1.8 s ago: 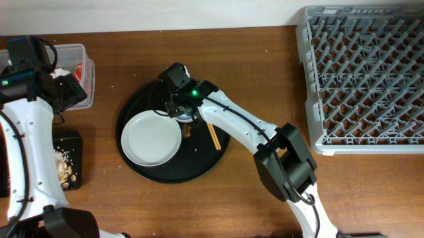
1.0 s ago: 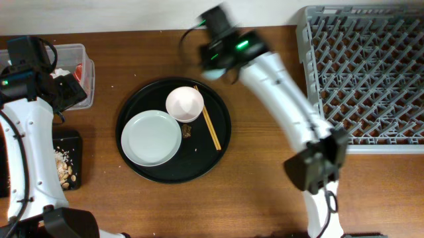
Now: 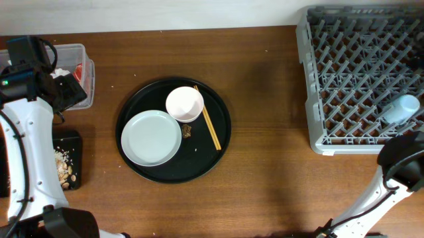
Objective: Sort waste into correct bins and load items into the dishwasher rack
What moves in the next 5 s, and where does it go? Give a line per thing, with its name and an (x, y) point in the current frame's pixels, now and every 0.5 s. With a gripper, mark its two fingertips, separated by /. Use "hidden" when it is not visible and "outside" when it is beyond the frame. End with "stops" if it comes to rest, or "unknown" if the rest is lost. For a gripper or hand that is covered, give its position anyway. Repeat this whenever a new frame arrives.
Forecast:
pale pink bowl: (185, 104) (185, 104) (185, 104) (185, 104) (186, 105) (186, 104) (204, 90) (290, 43) (352, 45) (394, 51) (408, 65)
robot's right gripper: (413, 67)/outside (235, 60)/(265, 61) (155, 108)/(173, 99) (166, 105)/(170, 104) (166, 107)/(173, 104) (167, 109)/(175, 106) (169, 92)/(169, 92) (318, 23)/(318, 23) (397, 30)/(397, 30) (408, 48)/(408, 48) outside

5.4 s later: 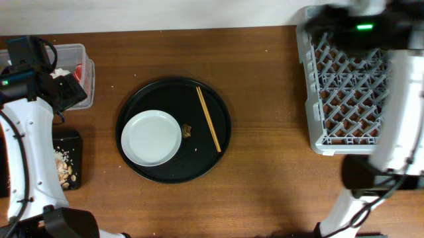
wooden chopstick: (209, 119) (209, 119) (210, 119) (206, 120) (205, 120) (206, 121) (289, 71) hidden hidden hidden hidden
wooden chopstick: (208, 120) (208, 120) (208, 119) (196, 122) (191, 124) stops
robot's right gripper: (297, 31)/(326, 42) (185, 104)/(203, 98) (210, 124)/(220, 121) (211, 120)/(214, 119) (202, 118)/(207, 116) (203, 120)/(204, 120) (266, 54)/(267, 54) (326, 55)/(327, 55) (276, 55)/(294, 57) (182, 112)/(192, 109) (189, 116)/(195, 114)

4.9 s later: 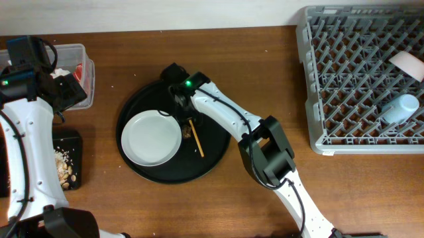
wooden chopstick: (191, 124) (203, 127) (218, 113) (276, 103) (322, 95) stops
light grey plate: (151, 138) (154, 137) (154, 137) (154, 137) (154, 137) (154, 137) (154, 137) (154, 137) (154, 137) (153, 137) (177, 126)
robot's right gripper: (188, 115)/(194, 113) (196, 119)/(200, 118) (214, 97)/(214, 97) (333, 48)/(333, 48) (311, 65)/(330, 67) (188, 97)/(215, 85) (269, 67)/(301, 71) (248, 66)/(276, 78) (170, 92)/(200, 85) (168, 119)/(180, 114) (175, 120)/(176, 120)

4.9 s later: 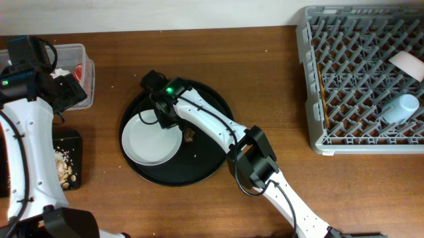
light grey plate: (152, 137) (281, 82) (378, 39) (356, 48) (346, 54) stops
robot's left gripper: (37, 116)/(73, 95) (37, 116)/(73, 95) (37, 116)/(73, 95) (37, 116)/(73, 95) (37, 116)/(73, 95) (37, 116)/(73, 95) (37, 116)/(73, 95) (131, 120)/(160, 107) (169, 139)/(199, 140) (176, 129)/(197, 132) (186, 135)/(199, 139)
robot's right gripper: (172, 121)/(176, 120) (244, 53)/(244, 53) (416, 36)/(417, 37) (389, 41)/(390, 41) (307, 37)/(344, 39) (278, 52)/(314, 55) (312, 51)/(349, 58) stops

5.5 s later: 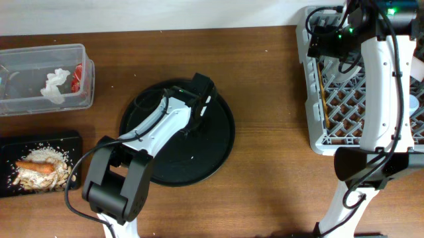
robot's left gripper: (190, 129)/(197, 131) (129, 100)/(136, 98) (38, 145)/(43, 138) (68, 149)/(73, 141) (119, 142)/(144, 127) (127, 140)/(158, 134) (134, 143)/(166, 157) (123, 150)/(157, 157) (103, 152)/(139, 150) stops
robot's right gripper: (312, 51)/(349, 58) (312, 51)/(349, 58) (312, 51)/(349, 58) (312, 51)/(349, 58) (312, 51)/(349, 58) (312, 52)/(349, 58) (312, 52)/(349, 59) (312, 52)/(349, 59) (312, 52)/(349, 59) (312, 52)/(349, 59) (319, 47)/(358, 54)

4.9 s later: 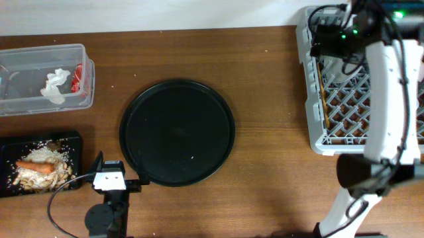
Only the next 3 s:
robot's right gripper: (314, 50)/(352, 57) (336, 20)/(380, 29) (326, 97)/(365, 105) (317, 136)/(351, 140) (311, 140)/(343, 144) stops

